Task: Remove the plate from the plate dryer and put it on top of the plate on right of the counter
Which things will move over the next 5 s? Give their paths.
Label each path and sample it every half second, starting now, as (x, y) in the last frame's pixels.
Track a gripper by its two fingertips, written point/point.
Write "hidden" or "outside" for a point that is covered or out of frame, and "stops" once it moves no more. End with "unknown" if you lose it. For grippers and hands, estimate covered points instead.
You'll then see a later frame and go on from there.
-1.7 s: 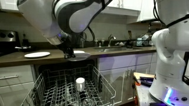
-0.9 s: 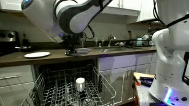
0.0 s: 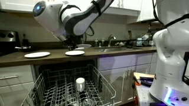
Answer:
white plate: (81, 47) (81, 47) (81, 47) (81, 47) (82, 47) (82, 46) (82, 46) (78, 45) (76, 46) (75, 47) (75, 48)
gripper: (77, 46)/(77, 47) (76, 46)/(76, 47) (76, 46)/(76, 47) (77, 47)/(77, 48) (78, 46)/(78, 47) (78, 46)/(78, 47) (78, 45)/(78, 46) (75, 44)/(75, 45) (73, 46)/(73, 46) (73, 46)/(73, 47) (73, 48)/(73, 49)

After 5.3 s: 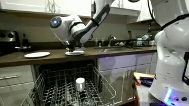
gripper: (74, 49)/(74, 49) (74, 49)/(74, 50) (74, 49)/(74, 50) (73, 49)/(73, 50) (73, 50)/(73, 51) (73, 50)/(73, 51) (73, 50)/(73, 51) (72, 50)/(72, 53) stops

